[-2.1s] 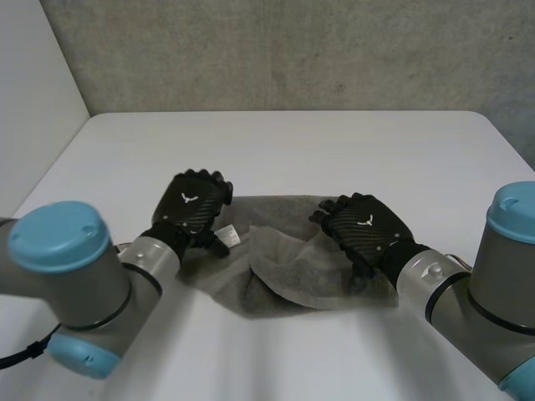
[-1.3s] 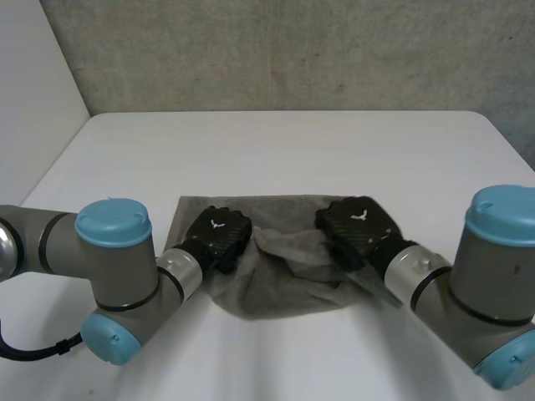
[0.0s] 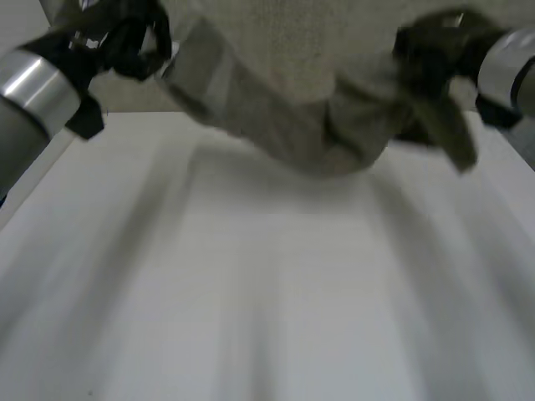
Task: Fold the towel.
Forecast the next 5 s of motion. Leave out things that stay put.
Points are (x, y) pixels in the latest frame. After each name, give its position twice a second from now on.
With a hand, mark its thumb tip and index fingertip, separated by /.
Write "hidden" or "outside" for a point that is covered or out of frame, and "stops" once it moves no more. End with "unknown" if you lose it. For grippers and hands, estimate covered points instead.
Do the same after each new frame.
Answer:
gray towel: (313, 114) (294, 228) (299, 255) (299, 255) (298, 258) (291, 184) (270, 98) (272, 240) (271, 252) stops
left hand: (155, 67)/(167, 53) (149, 185)/(157, 176) (150, 205)/(160, 162) (189, 222)/(202, 183) (161, 278)/(177, 250) (155, 193)/(165, 172) (142, 143)/(149, 117) (152, 274)/(167, 247) (167, 252)/(180, 217) (155, 275)/(174, 247) (148, 302)/(168, 260)
right hand: (415, 90)/(398, 67) (397, 162)/(378, 137) (408, 178)/(379, 116) (368, 201)/(328, 145) (365, 199)/(346, 180) (360, 128)/(345, 106) (360, 121)/(336, 92) (382, 246)/(348, 210) (392, 232)/(347, 171) (373, 235)/(339, 188) (362, 237)/(335, 200)

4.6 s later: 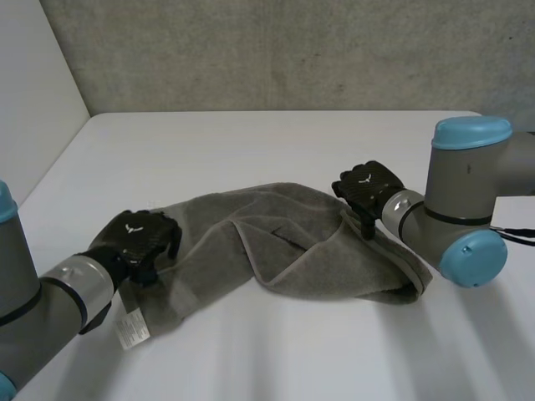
gray towel: (271, 255) (271, 255) (271, 255) (277, 255) (282, 255) (285, 254) (287, 253) (291, 251) (294, 247) (298, 244) (300, 244)
left hand: (151, 282)/(172, 256) (148, 307)/(167, 261) (144, 332)/(162, 267) (141, 332)/(159, 266) (138, 330)/(155, 267) (135, 325)/(149, 271) (131, 321)/(143, 275) (128, 314)/(140, 267) (125, 304)/(139, 250) (123, 295)/(138, 234) (140, 302)/(153, 254)
right hand: (368, 236)/(337, 194) (361, 237)/(335, 201) (354, 237)/(333, 209) (383, 239)/(361, 211) (404, 238)/(383, 211) (414, 232)/(394, 207) (425, 226)/(404, 203) (440, 208)/(419, 186) (458, 182)/(436, 159) (476, 156)/(454, 133) (475, 166)/(452, 145)

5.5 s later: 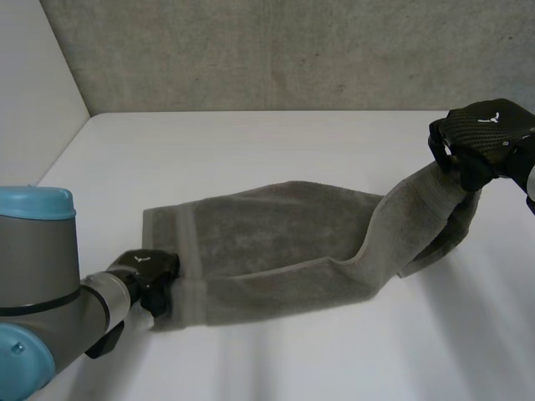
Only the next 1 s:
gray towel: (301, 246) (288, 186) (273, 105)
left hand: (161, 313)/(172, 283) (70, 148)/(83, 128) outside

